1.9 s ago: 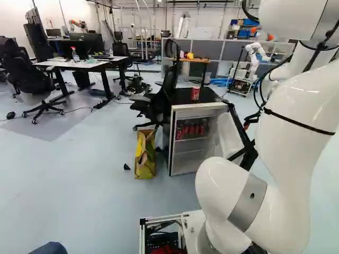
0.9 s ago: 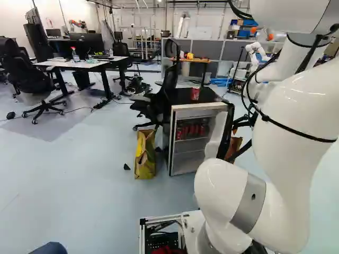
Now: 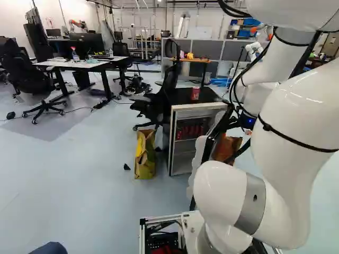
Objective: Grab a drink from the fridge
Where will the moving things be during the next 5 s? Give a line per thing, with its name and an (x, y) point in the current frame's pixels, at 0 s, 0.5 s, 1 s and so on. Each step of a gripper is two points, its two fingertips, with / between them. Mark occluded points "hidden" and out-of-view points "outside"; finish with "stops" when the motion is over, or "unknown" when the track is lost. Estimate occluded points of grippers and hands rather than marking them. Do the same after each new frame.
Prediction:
black mini fridge door: (209, 155) (207, 153) (204, 151) (202, 149) (201, 147) (200, 146) (199, 145) (199, 144) stops
robot's right gripper: (224, 137)/(251, 145) (218, 136)/(245, 141) (212, 133)/(237, 134) (206, 127)/(228, 125) (199, 125)/(221, 122) (196, 123)/(217, 120) (194, 122)/(214, 118) (192, 121)/(212, 118) (191, 121)/(211, 118) (189, 120)/(209, 118) (188, 120)/(208, 118)

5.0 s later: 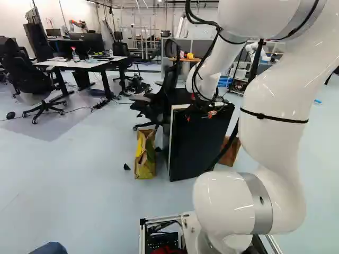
robot's right gripper: (188, 120)/(208, 118) (188, 119)/(207, 118) (187, 118)/(207, 117) (187, 118)/(207, 116) (187, 119)/(207, 117) (187, 120)/(207, 119) (187, 118)/(206, 117) (187, 119)/(207, 118) (188, 120)/(208, 120) (188, 113)/(208, 114) (188, 102)/(208, 102)

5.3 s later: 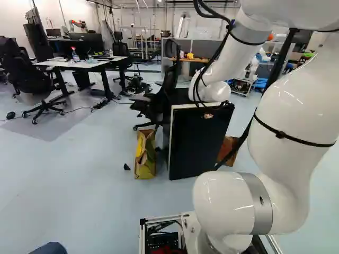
robot's right gripper: (188, 97)/(208, 98) (187, 93)/(206, 93) (186, 92)/(205, 93) (186, 95)/(205, 96) (188, 95)/(206, 96) (188, 92)/(206, 93) (190, 92)/(203, 93) (193, 90)/(200, 91) (194, 86)/(201, 86) stops

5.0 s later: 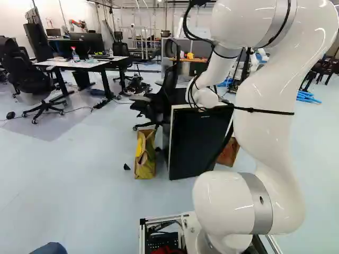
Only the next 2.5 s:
robot's right gripper: (193, 86)/(200, 86) (190, 88)/(198, 88) (187, 93)/(195, 93) (184, 101)/(192, 101) (182, 109)/(191, 109) (181, 114)/(190, 113)

